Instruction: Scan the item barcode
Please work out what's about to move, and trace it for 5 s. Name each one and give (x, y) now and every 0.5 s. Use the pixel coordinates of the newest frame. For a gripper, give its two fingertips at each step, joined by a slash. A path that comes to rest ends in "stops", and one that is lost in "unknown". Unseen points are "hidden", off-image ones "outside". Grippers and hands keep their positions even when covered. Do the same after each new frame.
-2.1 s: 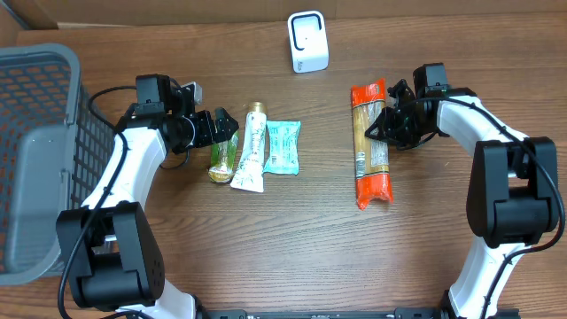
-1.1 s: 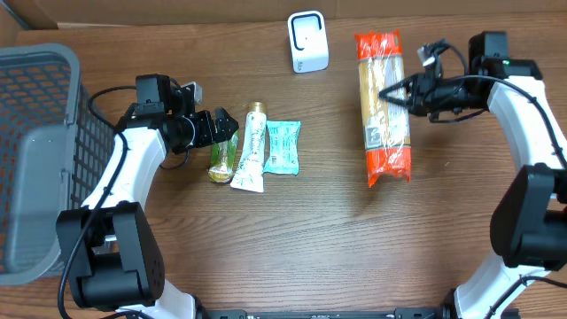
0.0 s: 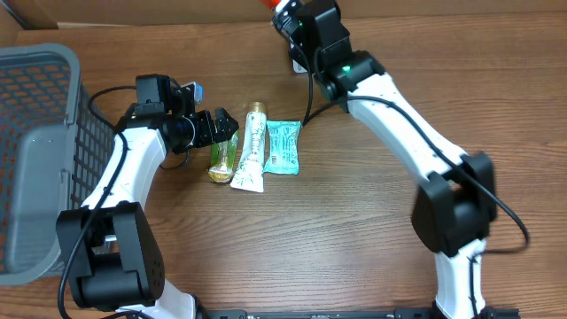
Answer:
spaghetti pack with red ends: (315, 11) (302, 18) (283, 21) (284, 31) (284, 26) (286, 21) (310, 28) (436, 75) (472, 106) (476, 122) (478, 135)
robot's right gripper: (311, 29)/(314, 25) (297, 23)/(298, 19) (284, 23)/(285, 20) (285, 33)/(286, 29) (285, 30)/(286, 26) (286, 24)/(287, 21) (312, 38)/(314, 34) (431, 68)/(435, 67) (478, 99)/(481, 101) (486, 112)/(501, 132) (417, 66)/(453, 77)

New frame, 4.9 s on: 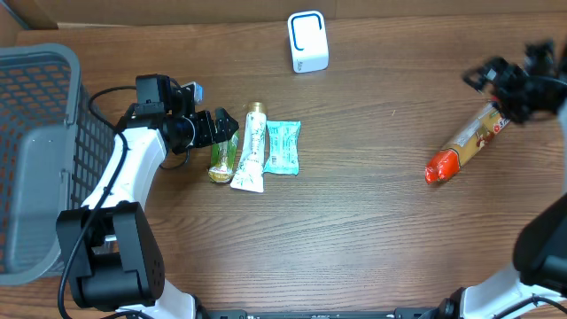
teal wipes packet: (283, 147) (283, 147) (283, 147) (283, 136) (294, 139) (293, 140) (293, 140) (291, 140) (307, 134) (346, 82) (343, 45)
robot's right gripper: (459, 79)/(490, 100) (311, 91)/(344, 86) (280, 126)/(306, 117) (307, 128)/(314, 124) (328, 135)/(350, 132) (313, 126)/(334, 110) (298, 134)/(315, 115) (300, 133)/(307, 128) (312, 134)/(312, 134) (363, 64)/(363, 64) (370, 46)/(370, 46)

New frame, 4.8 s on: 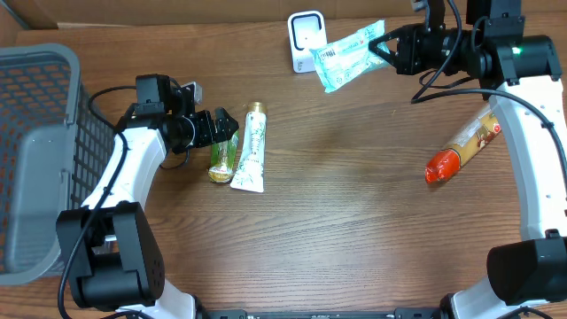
teal wipes packet: (351, 57) (330, 27) (322, 17) (318, 12) (317, 12) (318, 10) (328, 15) (371, 54) (415, 93) (441, 117) (441, 117)
robot's right gripper: (369, 47)/(369, 47) (354, 26)/(354, 26) outside (317, 6)/(317, 6) (321, 13)/(321, 13) (322, 12)/(322, 12) (336, 14)/(336, 14) (444, 51)/(444, 51) (453, 108)/(477, 104) (390, 51)/(420, 50) (267, 106)/(299, 102)

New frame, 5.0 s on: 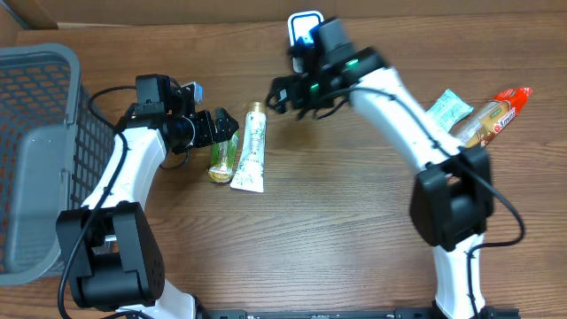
white tube with gold cap: (252, 149) (252, 149) (277, 146) (300, 142) (313, 132) (308, 134) (309, 138) (314, 144) (334, 140) (345, 136) (345, 136)
robot's right gripper: (267, 106)/(299, 102) (259, 128)/(286, 127) (253, 146)/(281, 144) (310, 140)/(342, 134) (291, 132)/(321, 111) (296, 138)/(314, 120) (307, 133)/(308, 133) (309, 132)/(316, 131) (339, 118)/(359, 114) (343, 112)/(346, 111) (334, 129)/(334, 129)

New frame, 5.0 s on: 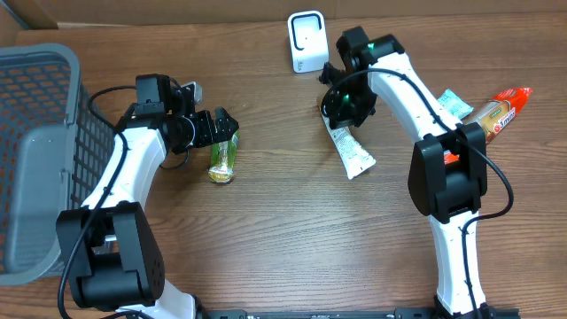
white tube with gold cap: (345, 136) (371, 127) (373, 126) (376, 126) (373, 129) (365, 124) (351, 85) hidden hidden (330, 20) (330, 20)
robot's right gripper: (334, 129)/(334, 129) (347, 138)/(347, 138) (344, 107)/(367, 104) (377, 125)/(403, 124) (372, 129)/(380, 129) (364, 127)/(365, 127) (346, 83)/(347, 82) (341, 71)/(342, 71) (329, 17)/(331, 16) (339, 30)/(340, 29) (339, 30)/(340, 29)

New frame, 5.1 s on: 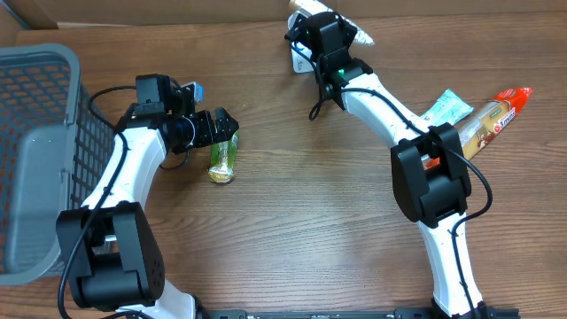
white tube with gold cap: (330, 20) (376, 57) (422, 93) (440, 110) stops
small green snack packet: (223, 154) (223, 154) (223, 154) (223, 154) (223, 154) (223, 154) (223, 154) (227, 155) (276, 136) (301, 128) (287, 138)
robot's left gripper: (202, 134)/(235, 124) (202, 134)/(235, 124) (202, 134)/(235, 124) (202, 134)/(235, 124) (187, 135)/(224, 127) (160, 119)/(197, 106) (111, 108)/(148, 87) (111, 108)/(148, 87) (116, 101)/(153, 81) (153, 91)/(192, 77) (151, 92)/(190, 78)
robot's right gripper: (339, 30)/(340, 29) (349, 52)/(350, 51) (424, 102)/(425, 103) (427, 115)/(450, 131) (360, 88)/(392, 100) (257, 124)/(285, 122) (219, 166)/(242, 161) (235, 162)/(240, 161) (279, 145)/(279, 145) (304, 137)/(304, 136) (266, 175)/(280, 159)

